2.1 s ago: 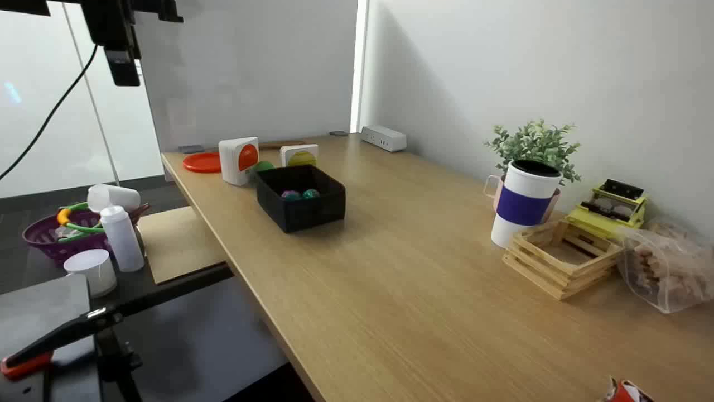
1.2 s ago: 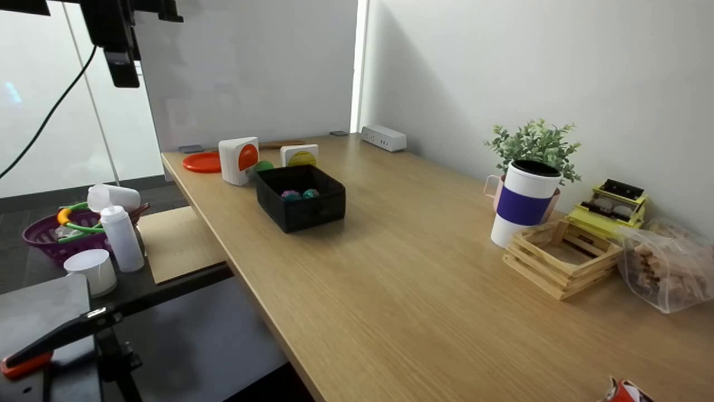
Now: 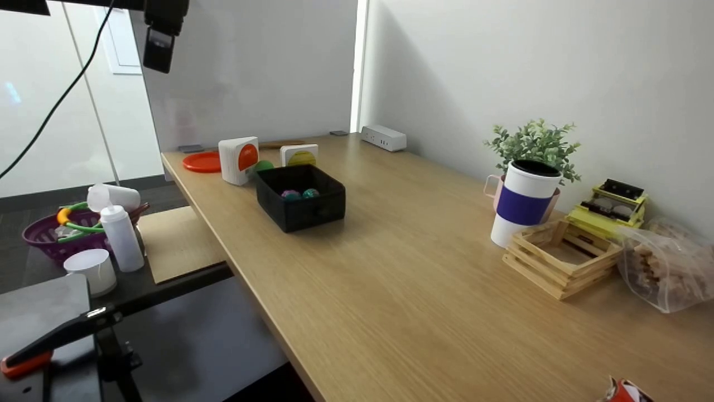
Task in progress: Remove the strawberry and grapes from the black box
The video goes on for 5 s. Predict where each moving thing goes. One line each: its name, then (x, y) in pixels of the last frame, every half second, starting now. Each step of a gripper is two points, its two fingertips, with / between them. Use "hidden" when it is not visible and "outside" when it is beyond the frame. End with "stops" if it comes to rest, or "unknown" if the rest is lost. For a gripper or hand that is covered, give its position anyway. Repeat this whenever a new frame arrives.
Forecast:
gripper: (162, 69)/(162, 51) (164, 67)/(162, 52) (225, 75)/(206, 55) (228, 108)/(195, 81) (222, 105)/(197, 73) (231, 121)/(190, 97) (272, 98)/(216, 93) (299, 107)/(250, 102) (302, 112)/(253, 106) (322, 137)/(276, 129) (324, 164)/(282, 149)

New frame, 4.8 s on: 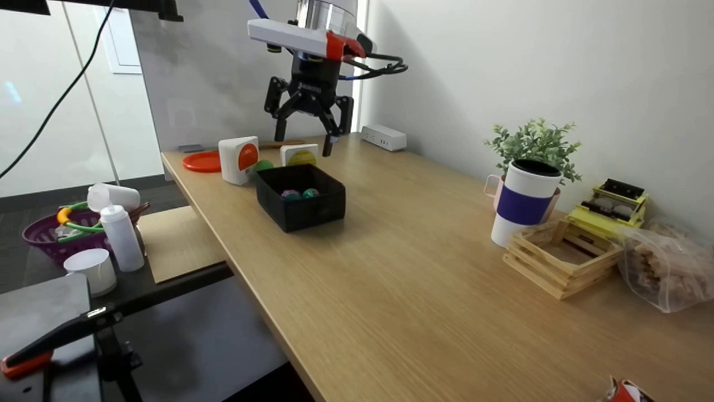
gripper: (326, 155)/(282, 142) (324, 175)/(283, 158) (325, 175)/(284, 159) (328, 179)/(289, 164) (327, 185)/(290, 170) (325, 190)/(290, 175) (324, 191)/(293, 177) (322, 197)/(293, 184) (326, 198)/(296, 185) (332, 193)/(302, 181) (339, 204)/(309, 191)

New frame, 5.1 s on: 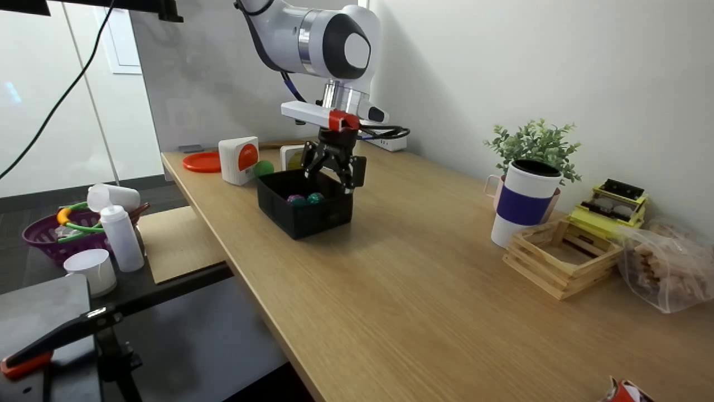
gripper: (342, 204)/(311, 191) (339, 207)/(316, 197) (334, 203)/(327, 200) (330, 201)/(330, 201) (336, 202)/(320, 195) (338, 202)/(307, 189) (324, 200)/(294, 187) (319, 196)/(289, 183) (320, 196)/(290, 183) (326, 199)/(295, 186) (329, 204)/(299, 189)

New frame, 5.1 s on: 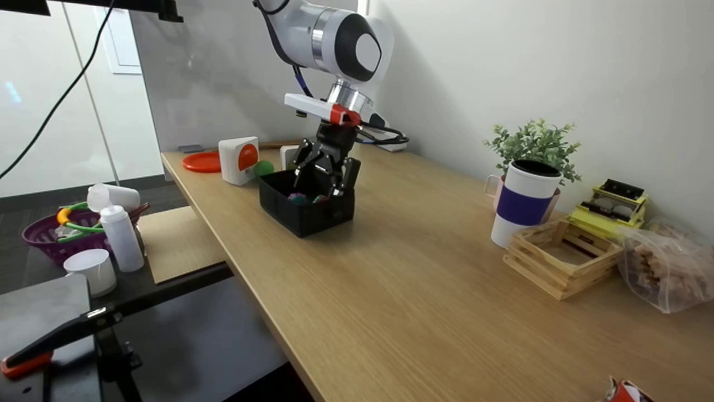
red toy strawberry: (321, 205) (322, 202) (325, 203) (325, 203) (322, 201) (322, 201) (323, 197) (324, 183) (327, 164) (341, 172) (349, 193)
gripper: (328, 206)/(299, 190) (330, 209)/(302, 191) (334, 208)/(306, 190) (334, 207)/(308, 191) (329, 203)/(316, 195) (328, 201)/(317, 194) (328, 198)/(316, 191) (331, 177)/(319, 172) (332, 155)/(320, 153) (348, 162)/(336, 160) (358, 186)/(347, 182)

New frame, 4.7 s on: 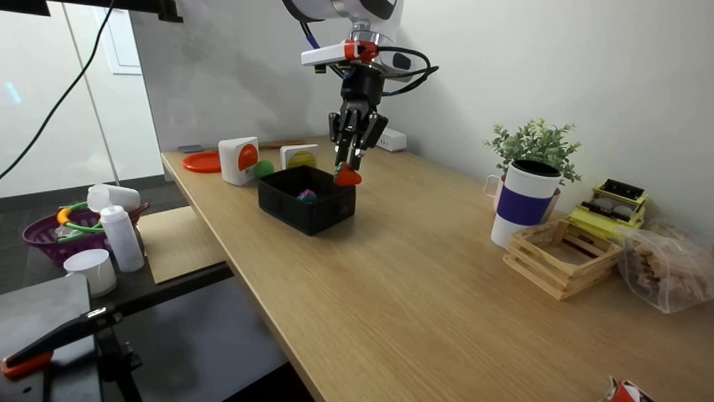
red toy strawberry: (347, 176) (350, 202) (345, 210) (341, 218) (340, 223) (338, 226) (337, 228) stops
gripper: (354, 169)/(342, 167) (359, 196)/(348, 190) (354, 209)/(343, 201) (350, 214)/(339, 206) (350, 220)/(339, 212) (349, 222)/(338, 213) (348, 221)/(339, 214) (354, 223)/(336, 209) (360, 221)/(332, 200) (351, 200)/(323, 184) (346, 184)/(316, 173)

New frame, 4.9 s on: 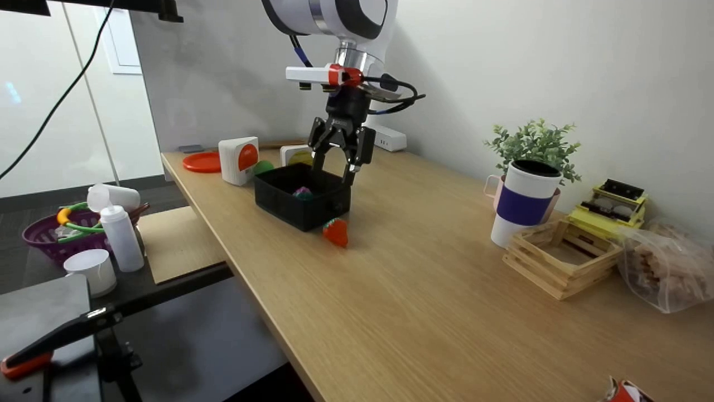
purple toy grapes: (303, 198) (303, 198) (303, 198) (303, 198) (303, 198) (303, 198) (302, 198) (301, 196) (304, 185) (310, 171) (318, 167)
gripper: (347, 185)/(318, 173) (334, 178)/(304, 167) (325, 182)/(292, 170) (319, 196)/(287, 183) (320, 199)/(288, 186) (321, 203)/(290, 190) (312, 204)/(297, 197) (312, 202)/(298, 196) (317, 192)/(303, 186) (325, 171)/(310, 166) (333, 169)/(318, 164)

